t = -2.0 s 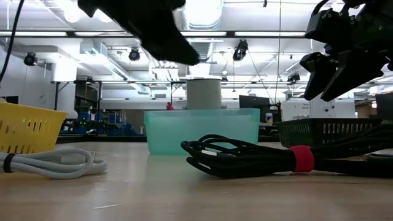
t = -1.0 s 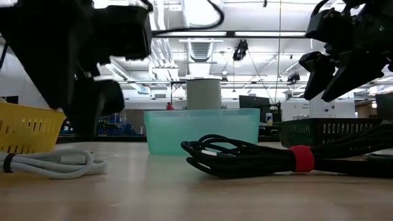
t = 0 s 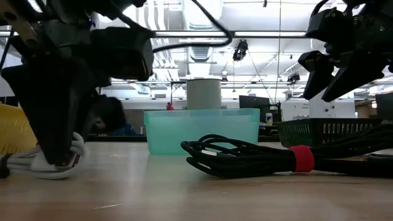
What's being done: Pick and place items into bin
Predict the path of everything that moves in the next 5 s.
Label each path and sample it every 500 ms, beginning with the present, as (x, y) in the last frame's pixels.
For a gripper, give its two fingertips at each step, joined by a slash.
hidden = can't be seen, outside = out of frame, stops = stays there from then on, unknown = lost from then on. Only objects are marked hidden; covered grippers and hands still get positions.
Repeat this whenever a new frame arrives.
white coiled cable: (42, 160) (176, 63) (198, 93) hidden hidden hidden hidden hidden hidden hidden hidden
black cable bundle with red strap: (295, 157) (295, 157) (295, 157) (295, 157) (295, 157) (295, 157) (295, 157) (295, 157) (282, 75) (229, 79) (218, 102)
robot's left gripper: (61, 168)/(58, 166) (194, 43)/(193, 43) (208, 73)/(208, 74) (213, 59)/(205, 49) (211, 48)/(184, 17) (226, 127)/(220, 115) (221, 143)/(217, 133) (216, 151)/(214, 150) (214, 76)/(214, 76) (195, 72)/(195, 73) (190, 86)/(190, 86)

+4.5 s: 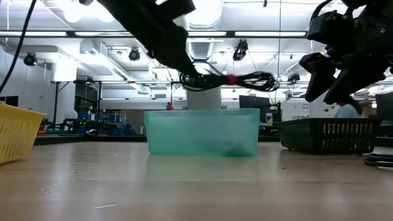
black cable bundle with red strap: (229, 79) (218, 102) (207, 125) (198, 144) stops
small black coiled cable: (383, 160) (383, 160) (383, 160) (383, 160) (383, 160) (383, 160) (358, 141) (296, 92) (261, 65) (256, 65) (255, 65)
robot's left gripper: (195, 72)/(195, 73) (190, 86)/(190, 86) (192, 86)/(198, 86) (261, 37)/(255, 30) (253, 43)/(247, 37) (238, 50)/(235, 44) (233, 58)/(228, 53) (232, 60)/(228, 53) (232, 60)/(232, 57) (235, 51)/(239, 47) (233, 57)/(238, 54)
robot's right gripper: (324, 104)/(308, 103) (324, 104)/(308, 103) (324, 104)/(308, 103) (324, 105)/(308, 103) (370, 80)/(327, 80) outside/(364, 119) outside (372, 141)/(370, 141) (263, 67)/(262, 66) (259, 73)/(259, 72) (258, 71)/(258, 70)

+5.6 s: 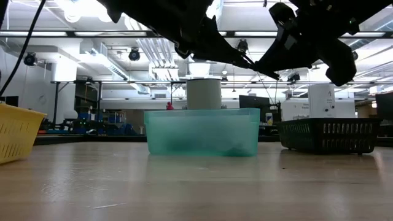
small black coiled cable: (254, 66) (230, 89) hidden hidden hidden hidden hidden hidden hidden hidden hidden
robot's left gripper: (233, 59)/(234, 59) (213, 79)/(214, 79) (200, 89)/(207, 91) (168, 61)/(167, 59) (124, 48)/(124, 48) (108, 51)/(108, 51) (102, 51)/(102, 51) (96, 64)/(96, 64) (95, 59)/(95, 59) (96, 72)/(96, 72) (96, 80)/(96, 80)
robot's right gripper: (258, 71)/(258, 70) (268, 77)/(265, 71) (269, 78)/(266, 71) (298, 81)/(297, 79) (310, 38)/(310, 38) (321, 30)/(321, 30) (327, 25)/(327, 25) (308, 43)/(308, 43) (310, 50)/(310, 50) stops

